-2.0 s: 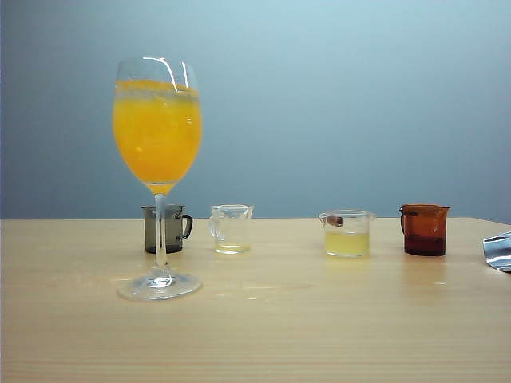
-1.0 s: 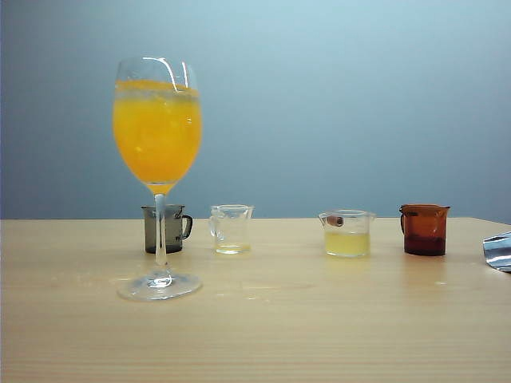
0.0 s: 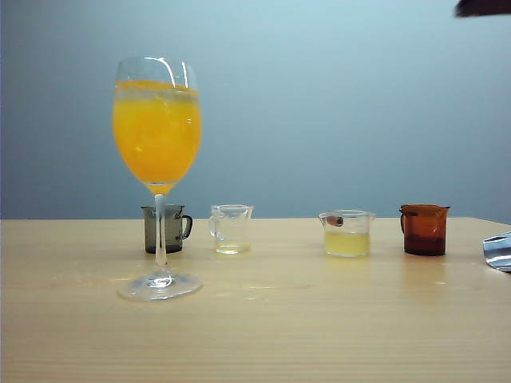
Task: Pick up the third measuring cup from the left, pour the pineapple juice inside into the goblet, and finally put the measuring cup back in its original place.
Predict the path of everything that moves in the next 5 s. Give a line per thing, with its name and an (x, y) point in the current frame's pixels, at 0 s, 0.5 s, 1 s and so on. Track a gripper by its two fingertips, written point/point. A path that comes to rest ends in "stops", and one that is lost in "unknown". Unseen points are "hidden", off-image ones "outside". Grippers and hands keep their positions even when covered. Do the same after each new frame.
robot's right gripper: (452, 9)/(453, 9) (407, 89)/(408, 89) (380, 161)/(381, 161) (359, 191)/(382, 197) (338, 222)/(394, 234) (322, 225)/(375, 236) (322, 230)/(375, 237) (326, 234)/(380, 239) (320, 237)/(374, 243) (313, 237)/(366, 242) (321, 237)/(356, 241)

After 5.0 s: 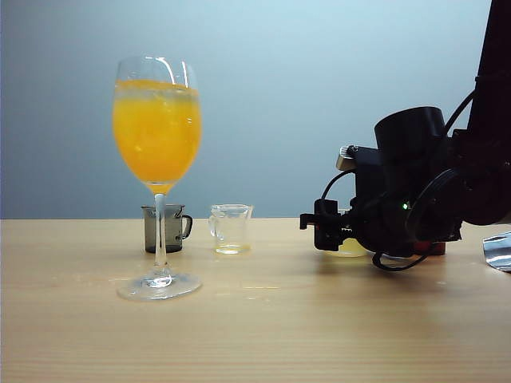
clear measuring cup with wooden handle: (345, 233) (344, 223) (328, 154) (309, 83) (261, 14) (237, 14) (218, 22) (212, 35) (199, 39) (197, 39) (183, 38)
robot's right gripper: (321, 237)/(356, 241) (321, 231)/(356, 235) (302, 158)/(334, 165) (300, 70)/(332, 84) (232, 7)/(267, 25) (207, 7)/(245, 26) (189, 23)/(227, 34) (185, 42)/(221, 46) (175, 48)/(210, 46) (174, 51)/(207, 44) (164, 50)/(194, 36)

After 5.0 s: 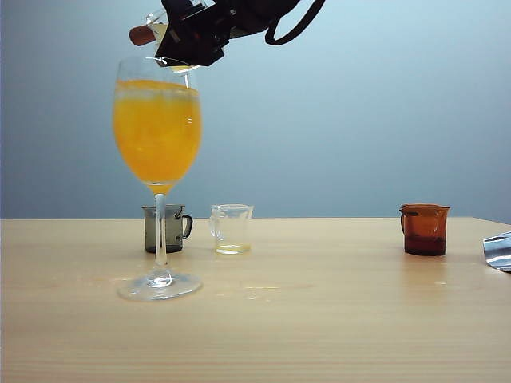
robot's right gripper: (164, 50)/(194, 35) (166, 52)/(193, 33) (167, 54)/(192, 32) (172, 57)/(195, 32) (173, 59)/(193, 31) (174, 59)/(193, 31) (177, 60)/(196, 31) (177, 61)/(195, 30) (178, 62)/(195, 30) (180, 63)/(194, 29) (185, 64)/(195, 27)

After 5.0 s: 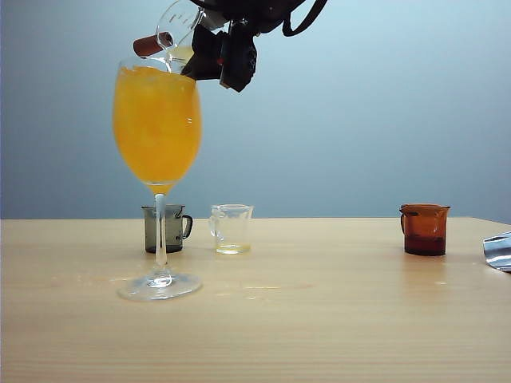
clear measuring cup with wooden handle: (192, 37) (192, 36) (190, 35) (189, 34) (184, 32) (184, 32) (183, 30) (192, 32) (233, 40) (296, 61) (324, 117)
robot's right gripper: (185, 65)/(195, 27) (187, 65)/(193, 25) (188, 63)/(191, 20) (189, 63)/(187, 18) (185, 62)/(183, 16) (186, 62)/(182, 16) (186, 59)/(181, 12) (182, 56)/(195, 19) (217, 62)/(240, 37) (276, 76)/(305, 63) (303, 126)/(339, 118)

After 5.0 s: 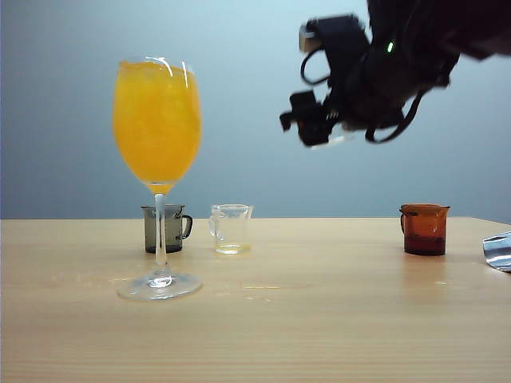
clear measuring cup with wooden handle: (327, 122) (317, 174) (316, 196) (318, 209) (314, 221) (313, 225) (311, 231) stops
robot's right gripper: (303, 131)/(338, 124) (295, 182)/(331, 177) (292, 202)/(328, 198) (301, 215)/(336, 211) (297, 227)/(331, 223) (297, 232)/(332, 229) (292, 237)/(330, 234) (280, 230)/(331, 226) (292, 211)/(345, 209) (310, 206)/(337, 206) (353, 149)/(354, 149)

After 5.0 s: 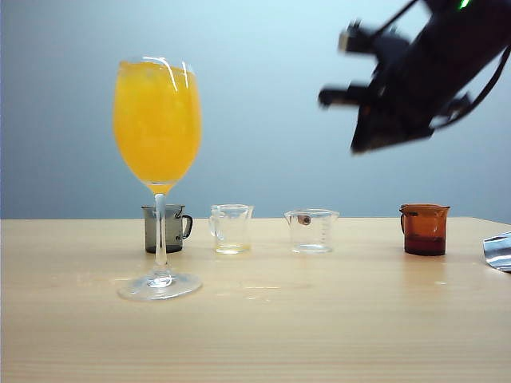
robot's left gripper: outside outside outside (54, 34)/(54, 34) (29, 60)/(29, 60) outside outside stops
robot's right gripper: (354, 146)/(355, 147) (426, 17)/(426, 17) (509, 14)/outside outside outside outside outside outside outside outside outside

